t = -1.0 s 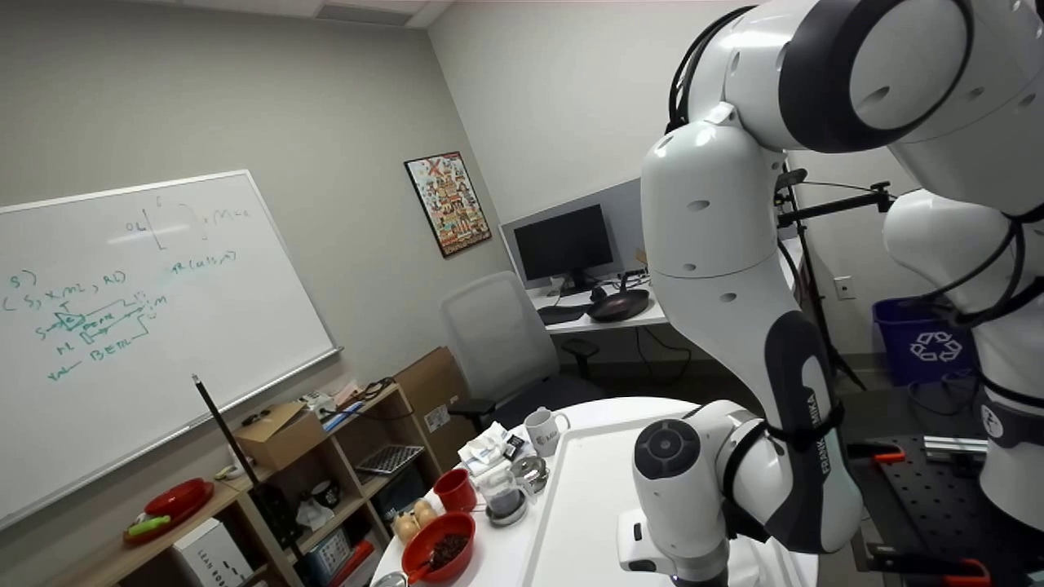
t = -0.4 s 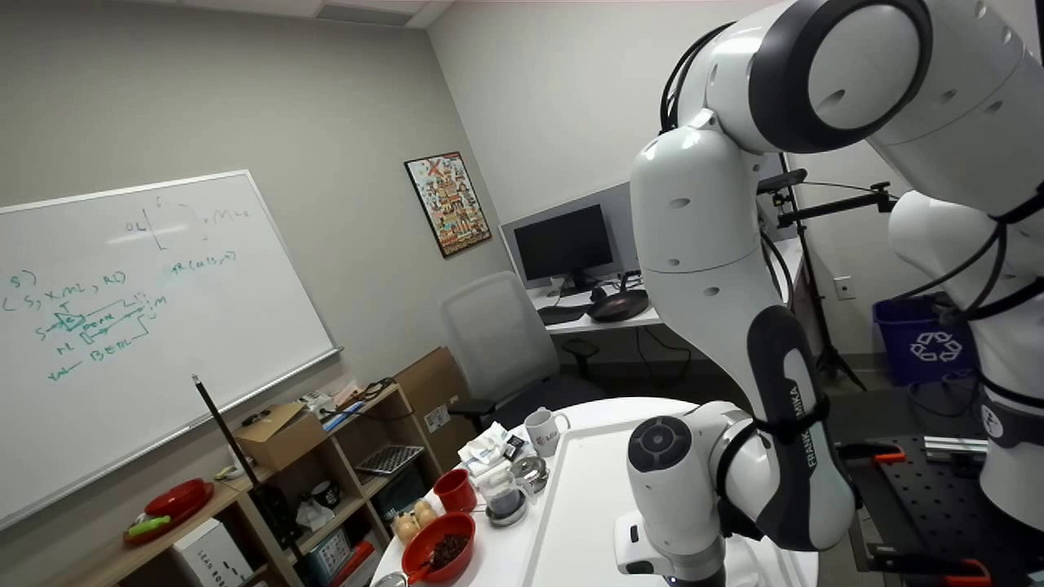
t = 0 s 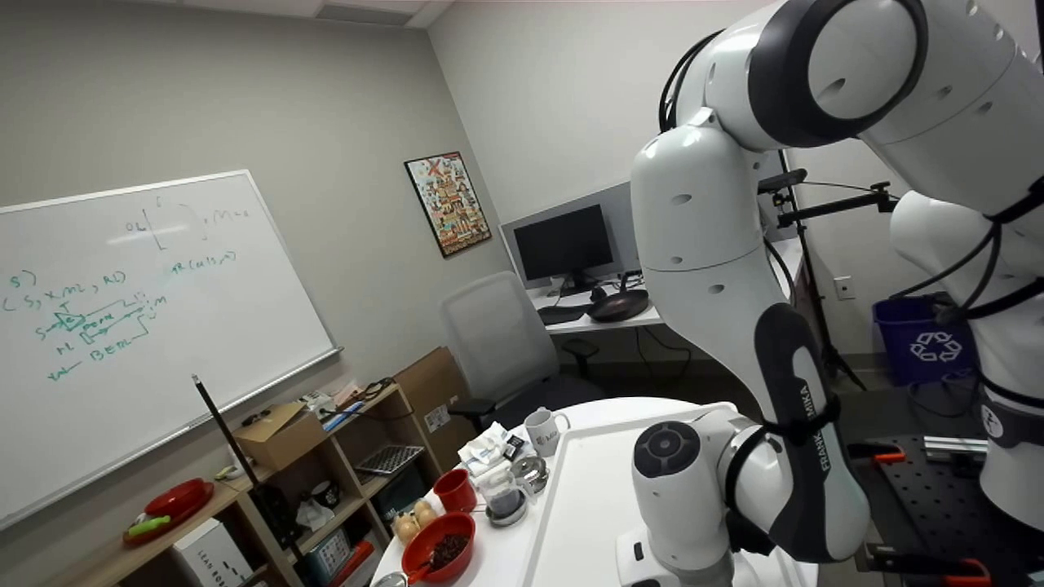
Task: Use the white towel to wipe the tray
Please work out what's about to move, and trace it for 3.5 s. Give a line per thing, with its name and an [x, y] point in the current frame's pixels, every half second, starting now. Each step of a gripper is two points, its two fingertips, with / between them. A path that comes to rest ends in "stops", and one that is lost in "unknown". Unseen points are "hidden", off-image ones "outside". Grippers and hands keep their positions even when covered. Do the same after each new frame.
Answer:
gripper: outside outside outside outside outside outside outside [662, 529]/[695, 576]

